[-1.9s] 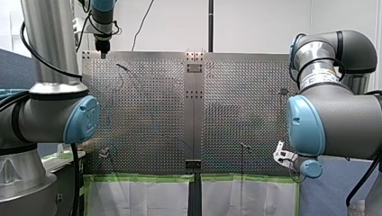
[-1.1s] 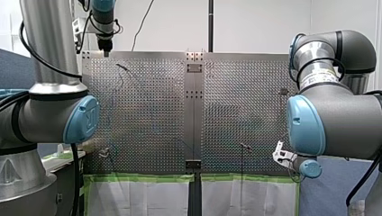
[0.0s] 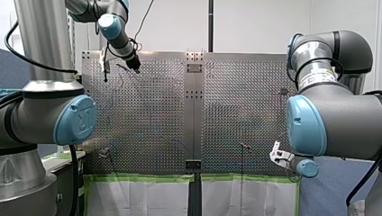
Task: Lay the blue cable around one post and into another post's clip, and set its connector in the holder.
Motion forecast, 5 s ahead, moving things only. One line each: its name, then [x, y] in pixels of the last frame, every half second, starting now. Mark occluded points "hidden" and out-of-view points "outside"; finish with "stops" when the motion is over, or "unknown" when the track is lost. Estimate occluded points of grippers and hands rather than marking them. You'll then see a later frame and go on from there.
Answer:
robot's left gripper: [138, 68] [149, 94] [154, 121] [165, 137] [173, 146] [177, 144] [179, 138] [180, 130] [185, 123] [192, 130] [197, 143]
robot's right gripper: [282, 157] [281, 156] [281, 146] [278, 133] [277, 131] [277, 136] [271, 130] [266, 123] [262, 122] stops

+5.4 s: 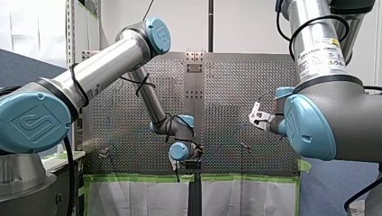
robot's left gripper: [200, 151] [201, 161] [200, 171] [198, 168] [199, 165] [200, 161] stops

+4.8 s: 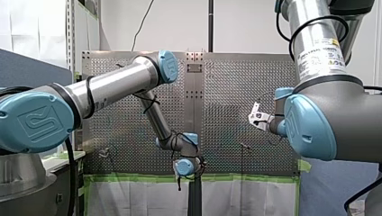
blue cable: [164, 135] [165, 135] [165, 135] [168, 135] [170, 135] [173, 135] stops
robot's left gripper: [202, 162] [202, 162] [204, 162] [212, 153] [219, 154] [221, 153] [220, 152] [220, 152] [220, 158] [219, 157] [223, 157]
robot's right gripper: [259, 122] [259, 122] [262, 123] [272, 126] [285, 137] [287, 141] [289, 140] [292, 142] [294, 145] [295, 149] [298, 148]

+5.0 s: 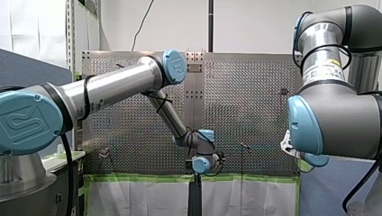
robot's right gripper: [298, 148] [298, 148] [299, 149] [298, 156] [297, 154] [297, 154] [297, 154] [297, 152] [297, 151] [296, 149] [295, 146]

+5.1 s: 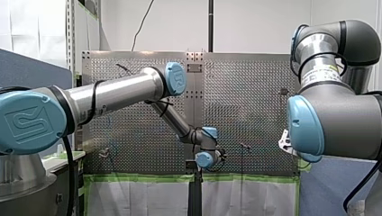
robot's left gripper: [224, 154] [226, 152] [226, 151] [225, 153] [223, 153] [221, 154] [221, 154] [223, 154] [230, 154] [236, 156] [240, 154]
robot's right gripper: [294, 146] [292, 144] [291, 141] [289, 140] [288, 142] [286, 142] [285, 143] [284, 143] [283, 143] stops

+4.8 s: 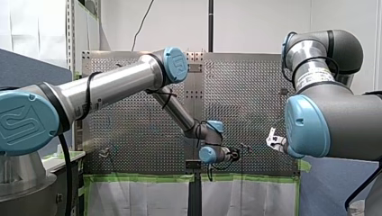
robot's left gripper: [239, 154] [240, 154] [239, 154] [236, 155] [230, 146] [230, 133] [226, 121] [221, 111] [208, 99] [192, 94] [185, 107]

